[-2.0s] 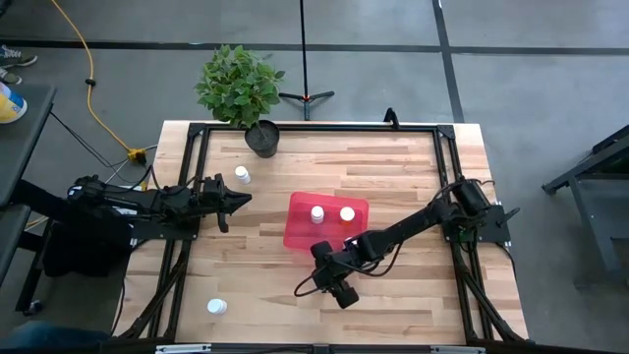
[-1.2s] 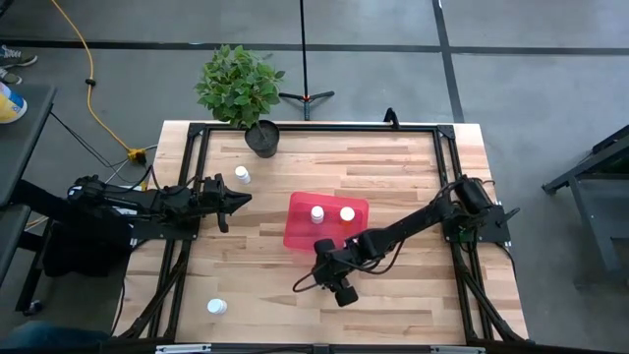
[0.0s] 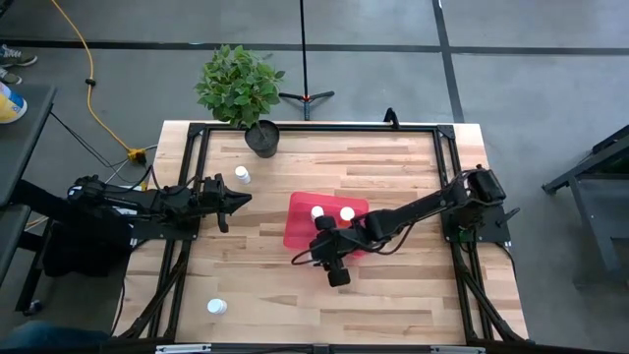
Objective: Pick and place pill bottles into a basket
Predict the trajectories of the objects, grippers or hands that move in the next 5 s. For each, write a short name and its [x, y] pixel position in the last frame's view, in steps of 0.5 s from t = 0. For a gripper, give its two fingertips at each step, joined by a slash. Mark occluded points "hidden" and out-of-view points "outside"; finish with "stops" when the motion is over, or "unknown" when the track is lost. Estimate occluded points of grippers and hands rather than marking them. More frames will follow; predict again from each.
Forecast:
small white pill bottle: hidden [319, 239] [322, 224] [323, 224] [324, 223] [324, 222] [323, 227] [321, 231] [321, 235] [320, 236] hidden
robot's right gripper: [313, 264]/[311, 254] [317, 245]/[315, 234] [322, 227]/[320, 217] [328, 219]/[327, 209] [328, 223]/[328, 214] [325, 227]/[325, 218] [322, 234]/[322, 224] [318, 232]/[319, 222] [317, 240]/[318, 228] [316, 240]/[317, 228] [296, 229]/[297, 216]

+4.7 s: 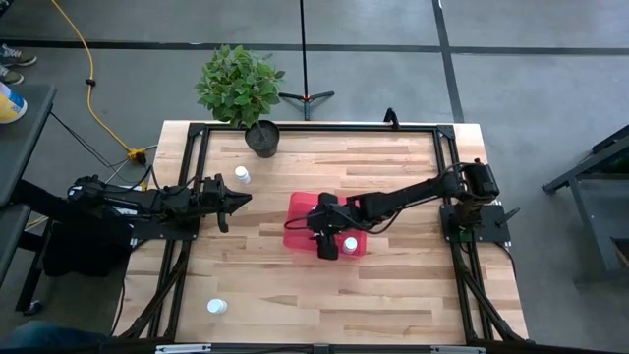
robot's left gripper: [251, 195]/[251, 198] [251, 195]/[251, 198] [251, 195]/[251, 198] [251, 195]/[251, 198] [251, 195]/[252, 198] [246, 191]/[245, 195] [239, 192]/[237, 206] [243, 221]/[237, 236] [240, 257]/[231, 271] [222, 286]/[212, 301] [223, 301]/[212, 317]
robot's right gripper: [310, 238]/[310, 225] [285, 223]/[284, 210] [324, 187]/[323, 181] [395, 197]/[394, 192] [399, 203]/[399, 202] [393, 203]/[393, 203] stops

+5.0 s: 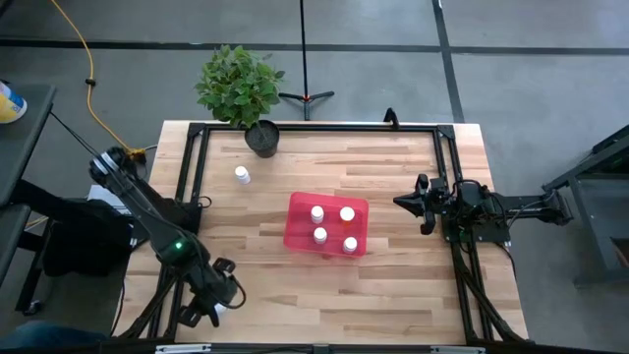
large white pill bottle: [217, 307] hidden hidden hidden hidden hidden hidden hidden hidden [278, 271] [295, 258]
robot's left gripper: [223, 301]/[212, 317] [227, 298]/[212, 322] [225, 297]/[209, 319] [227, 296]/[211, 317] [225, 300]/[212, 316] [220, 305]/[210, 317] [219, 303]/[211, 316] [227, 301]/[222, 315] [246, 291]/[244, 306] [272, 274]/[272, 288] [297, 245]/[298, 258]

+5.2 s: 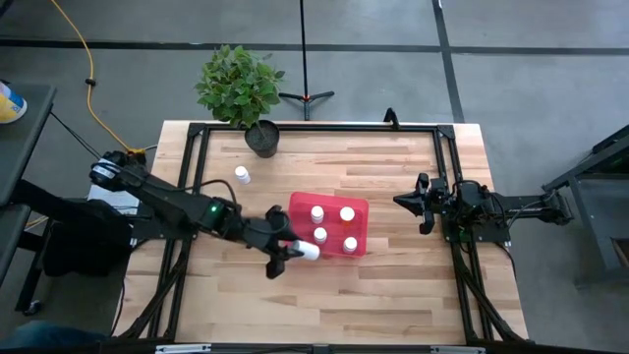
large white pill bottle: [306, 250] [325, 245] [316, 246] [312, 246] [322, 236] [320, 220] [311, 215] [308, 213] [304, 217] [301, 220] hidden
robot's left gripper: [303, 239]/[304, 253] [322, 234]/[320, 247] [319, 233]/[307, 246] [308, 237]/[292, 248] [323, 224]/[314, 235] [318, 209]/[319, 220] [304, 205]/[307, 216] [303, 199]/[305, 212] [304, 207]/[304, 220] [301, 210]/[301, 223] [302, 214]/[302, 226]

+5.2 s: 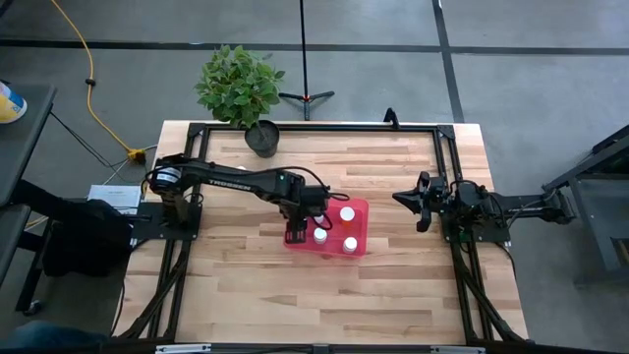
robot's left gripper: [303, 214]/[303, 227] [304, 215]/[305, 227] [304, 216]/[304, 228] [305, 216]/[304, 228] [306, 215]/[305, 227] [304, 217]/[303, 229] [306, 219]/[305, 231] [304, 218]/[302, 233] [298, 215]/[296, 234] [301, 206]/[299, 224] [295, 187]/[297, 204]

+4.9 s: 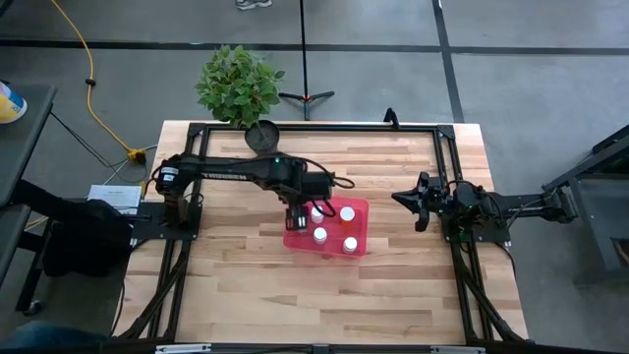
robot's left gripper: [300, 192]/[302, 209] [283, 181]/[286, 195] [257, 182]/[263, 193] [243, 186]/[250, 198] [235, 173]/[249, 188] [231, 167]/[247, 175] [231, 166]/[247, 168] [237, 168]/[253, 171] [237, 172]/[252, 175] stops

